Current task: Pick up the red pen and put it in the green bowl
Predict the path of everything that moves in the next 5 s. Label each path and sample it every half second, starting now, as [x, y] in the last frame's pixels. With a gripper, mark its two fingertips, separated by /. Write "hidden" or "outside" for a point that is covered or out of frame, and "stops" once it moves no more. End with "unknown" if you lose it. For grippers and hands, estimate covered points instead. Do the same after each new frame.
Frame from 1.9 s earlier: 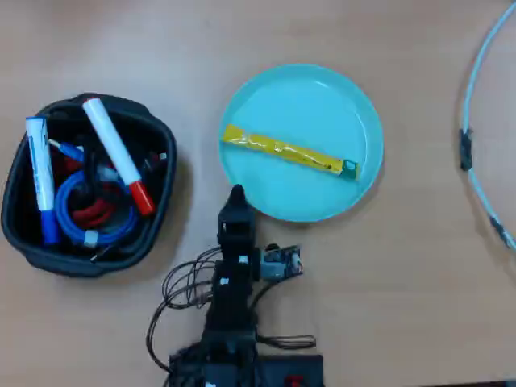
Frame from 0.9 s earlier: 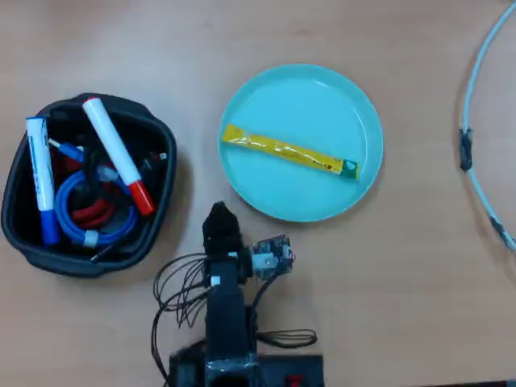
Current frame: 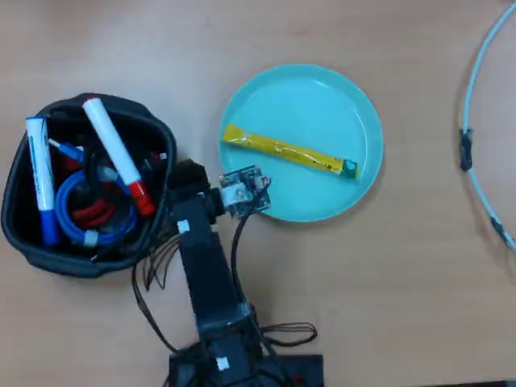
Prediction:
white pen with red cap: [119, 156] [119, 156] [119, 156] [119, 156] [119, 156] [119, 156] [114, 157] [109, 157] [123, 156] [149, 154] [176, 152]
gripper: [186, 165]/[195, 201] [156, 150]/[157, 188] [139, 151]/[122, 185] [140, 148]/[113, 174] [135, 136]/[108, 161] [139, 142]/[113, 166] [131, 152]/[115, 167] [122, 164]/[120, 166] [124, 163]/[122, 165] [142, 156]/[140, 158] [190, 150]/[189, 153]

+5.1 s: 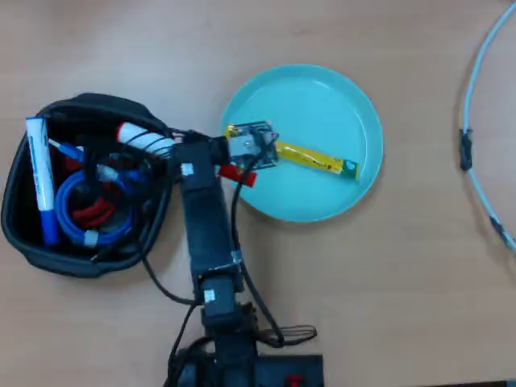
white pen with red cap: [187, 156] [227, 154] [274, 143] [294, 136] [299, 132] [299, 140] [301, 139] [318, 112] stops
yellow stick packet: [290, 152] [290, 152] [290, 152] [290, 152] [290, 152] [288, 159] [285, 163] stops
gripper: [201, 157]/[199, 160] [240, 148]/[239, 151] [283, 139]/[282, 142] [309, 146]/[307, 148] [312, 138]/[310, 141] [311, 133]/[308, 137] [307, 140]/[302, 147] [317, 119]/[296, 149] [301, 134]/[280, 168] [264, 167]/[252, 204] [251, 199]/[243, 230]

